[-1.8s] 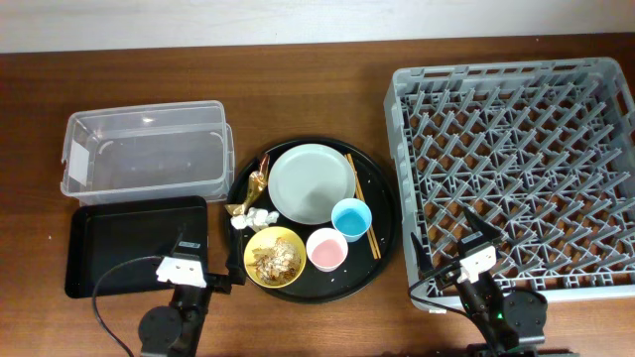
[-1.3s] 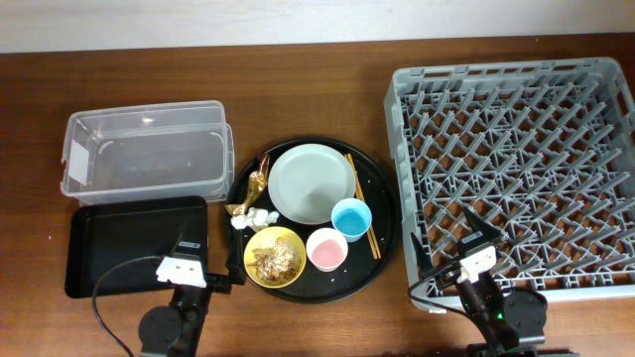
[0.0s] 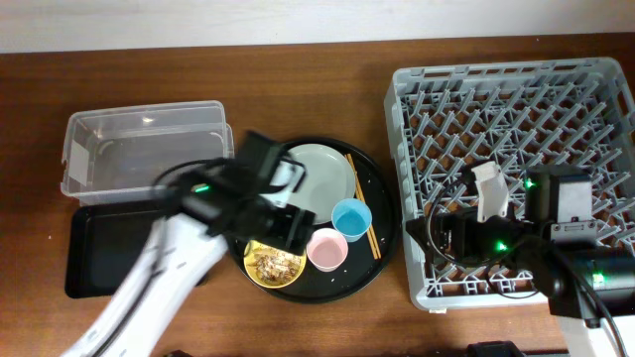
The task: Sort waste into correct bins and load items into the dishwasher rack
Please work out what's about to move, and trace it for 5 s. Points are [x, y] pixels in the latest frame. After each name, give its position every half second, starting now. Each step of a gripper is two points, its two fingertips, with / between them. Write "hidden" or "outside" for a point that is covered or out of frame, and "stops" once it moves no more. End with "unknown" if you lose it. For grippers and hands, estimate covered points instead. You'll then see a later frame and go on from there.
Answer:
pink cup: [326, 249] [326, 249] [325, 256] [336, 249] [347, 243] [410, 226] [485, 212] [471, 226] [471, 226] [471, 226] hidden
blue cup: [351, 219] [351, 219] [351, 219] [351, 219] [351, 219] [351, 219] [351, 219] [351, 219] [342, 209] [328, 193] [339, 202]
robot's left gripper: [263, 222]/[308, 236] [291, 234]/[310, 239] [309, 252]/[309, 252] [320, 210]/[320, 210] [344, 231]/[344, 231] [340, 216]/[346, 238] [328, 207]/[349, 229] [319, 209]/[345, 229] [328, 206]/[352, 215] [314, 194]/[314, 194] [349, 201]/[349, 201]
robot's right gripper: [408, 227]/[450, 217] [403, 232]/[443, 230] [413, 257]/[445, 240] [404, 248]/[426, 220] [368, 278]/[369, 237] [358, 259]/[367, 232] [490, 229]/[516, 239] [469, 213]/[507, 227] [453, 223]/[494, 232] [436, 230]/[474, 234] [356, 217]/[369, 195]

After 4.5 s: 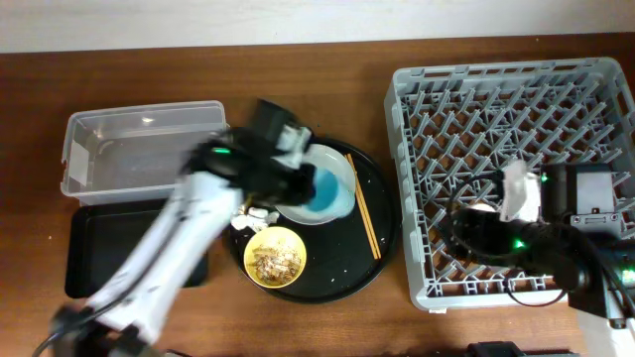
blue cup: [328, 193] [339, 202] [378, 211] [436, 220] hidden [526, 239] [526, 243] [526, 243] [526, 243] hidden hidden
pale grey plate: [312, 183] [312, 183] [312, 183] [312, 183] [312, 183] [312, 183] [312, 183] [311, 185] [317, 191] [339, 192] [338, 192]
robot's left gripper: [314, 194]/[314, 194] [349, 201]/[349, 201] [351, 201]/[351, 201] [353, 198]/[350, 205] [352, 197]/[352, 205] [351, 198]/[352, 205] [298, 195]/[331, 195] [137, 239]/[201, 224] [132, 263]/[197, 248] stops
robot's right gripper: [436, 230]/[474, 234] [356, 217]/[369, 195] [338, 231]/[352, 207] [463, 244]/[497, 250] [530, 212]/[563, 231] [509, 219]/[548, 245] [430, 224]/[465, 217] [340, 186]/[361, 187] [361, 193]/[362, 193] [382, 172]/[403, 172] [374, 202]/[385, 203]

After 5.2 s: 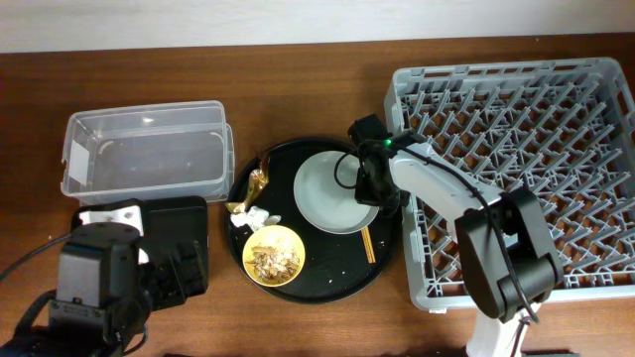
pale grey plate: [337, 192] [340, 187] [388, 194] [351, 215] [336, 219] [365, 205] [521, 135] hidden [486, 154] stops
wooden chopstick: [362, 209] [362, 209] [362, 209] [356, 210] [354, 210] [354, 210] [354, 210] [354, 210] [354, 210] [354, 210] [365, 188]
wooden chopstick: [358, 210] [358, 210] [358, 210] [352, 211] [349, 211] [348, 211] [348, 211] [348, 211] [348, 211] [348, 211] [344, 214]
robot's right gripper: [379, 200]/[379, 200] [381, 181]/[381, 181] [480, 138]/[480, 139] [408, 174]/[434, 171] [374, 210]/[387, 209] [378, 209]/[378, 209] [578, 141]/[578, 142] [529, 124]/[530, 124] [390, 168]/[419, 160] [352, 221]/[364, 218] [365, 221]/[365, 221]

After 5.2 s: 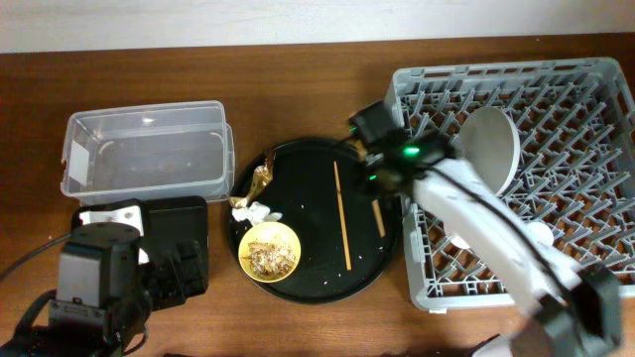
wooden chopstick: [369, 180] [417, 178] [423, 190] stops
wooden chopstick: [342, 215] [342, 215] [362, 197] [421, 144] [421, 187] stops
robot's left gripper: [132, 264]/[197, 248] [132, 264]/[197, 248] [132, 264]/[197, 248] [132, 264]/[197, 248] [132, 264]/[197, 248] [132, 264]/[197, 248] [132, 263]/[197, 247] [132, 263]/[197, 247] [169, 224]/[228, 211] [254, 170]/[288, 177] [267, 165]/[273, 166]
robot's right gripper: [372, 183]/[372, 183] [376, 182]/[396, 177] [350, 221]/[351, 221] [422, 155]/[423, 155] [420, 176]/[453, 171] [473, 247]/[542, 222] [437, 217]/[490, 207] [432, 222]/[483, 211] stops

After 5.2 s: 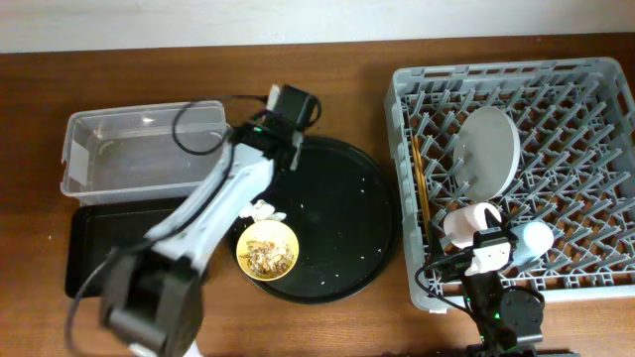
crumpled white tissue: [259, 211] hidden hidden hidden hidden [189, 145] stops
yellow bowl: [267, 250] [267, 250] [268, 251] [271, 255] [271, 255] [271, 255] [248, 238] [175, 217] [151, 220] [150, 221] [215, 199]
food scraps: [267, 257] [267, 257] [268, 258] [272, 263] [272, 263] hidden hidden [152, 223] [153, 247] [153, 253] [153, 253]
robot's left gripper: [265, 140]/[265, 140] [155, 123]/[204, 113] [245, 211]/[281, 215] [251, 152]/[252, 152] [211, 166]/[257, 165] [288, 268]/[303, 273] [293, 250]/[293, 250] [180, 196]/[180, 196] [153, 215]/[153, 215] [155, 217]/[155, 217] [171, 210]/[171, 210]

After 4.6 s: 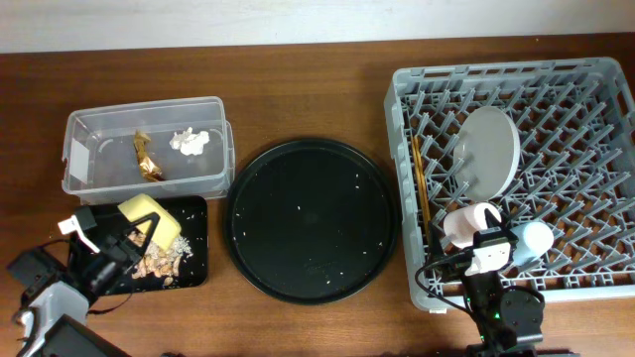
yellow bowl: [150, 221] [231, 194] [335, 143] [409, 119] [412, 130] [409, 130] [413, 143] stops
robot's left gripper: [157, 216]/[157, 216] [185, 207]/[185, 207] [351, 154]/[351, 154] [438, 106]/[438, 106] [418, 122]/[432, 119] [416, 141]/[431, 134] [411, 168]/[442, 164] [335, 163]/[370, 151] [146, 235]/[215, 235] [116, 202]/[190, 199] [170, 218]/[226, 222]

